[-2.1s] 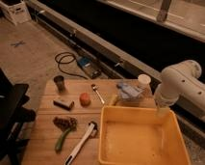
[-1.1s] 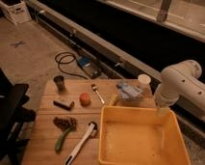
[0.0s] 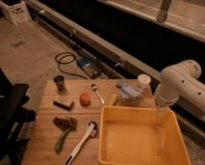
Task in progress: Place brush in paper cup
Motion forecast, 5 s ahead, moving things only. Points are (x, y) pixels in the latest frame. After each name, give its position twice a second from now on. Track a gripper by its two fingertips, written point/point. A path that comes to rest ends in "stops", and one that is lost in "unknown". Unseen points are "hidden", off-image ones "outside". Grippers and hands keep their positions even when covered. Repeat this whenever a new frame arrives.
robot's right gripper: (159, 117)/(154, 98) (147, 114)/(140, 95) (126, 115)/(116, 97) (113, 120)/(101, 103) (111, 120)/(98, 103) (94, 124)/(78, 111) (89, 135)/(73, 124) (88, 138)/(72, 127) (89, 139)/(74, 128) (90, 143)/(75, 132) (91, 146)/(77, 135)

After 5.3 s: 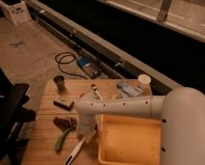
white dish brush: (82, 143) (81, 140) (81, 129) (84, 113) (96, 100) (107, 94) (113, 89) (122, 82) (134, 77) (137, 76) (138, 77)
robot's right gripper: (88, 144)/(80, 137) (84, 137)/(83, 136) (84, 127)/(83, 126) (85, 110)/(84, 109) (100, 98)/(99, 97) (114, 92)/(113, 91) (115, 91)/(114, 90) (125, 82)/(124, 81) (137, 77)/(137, 76) (140, 77)/(140, 76) (141, 78)/(141, 77)

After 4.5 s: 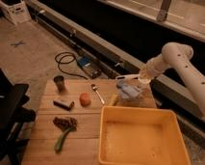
white dish brush: (137, 76) (138, 77) (138, 76) (140, 73) (139, 72) (136, 72) (136, 71) (135, 72) (134, 75) (134, 77) (132, 80)
robot's right gripper: (140, 77)/(140, 76) (141, 78)/(141, 77) (142, 77)/(141, 76) (144, 74)/(144, 73) (142, 74)/(142, 73) (137, 74)/(137, 73) (137, 73)/(137, 72) (138, 74)/(138, 73) (137, 77)/(137, 76) (136, 82)/(134, 77) (137, 88)/(133, 73)

